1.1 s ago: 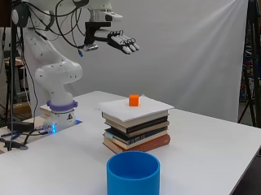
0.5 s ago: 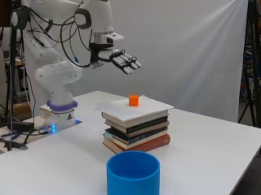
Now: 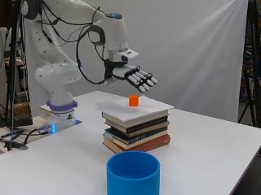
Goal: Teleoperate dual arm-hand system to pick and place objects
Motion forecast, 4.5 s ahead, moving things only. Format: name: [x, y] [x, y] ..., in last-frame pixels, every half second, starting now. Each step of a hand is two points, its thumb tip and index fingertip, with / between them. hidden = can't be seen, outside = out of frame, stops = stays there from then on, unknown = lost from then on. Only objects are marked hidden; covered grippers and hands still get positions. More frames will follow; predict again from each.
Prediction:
small orange cube: [134, 101] [135, 98] [137, 94] [145, 87] [152, 80] [148, 130] [135, 167] [124, 177] stops
white and black robot hand: [143, 83]/[156, 82] [140, 89]/[148, 88] [139, 91]/[144, 91] [146, 84]/[152, 85] [153, 76]/[160, 78] [150, 123]/[158, 126] [140, 153]/[153, 150] [145, 108]/[161, 110] [149, 43]/[162, 43] [152, 33]/[163, 30]

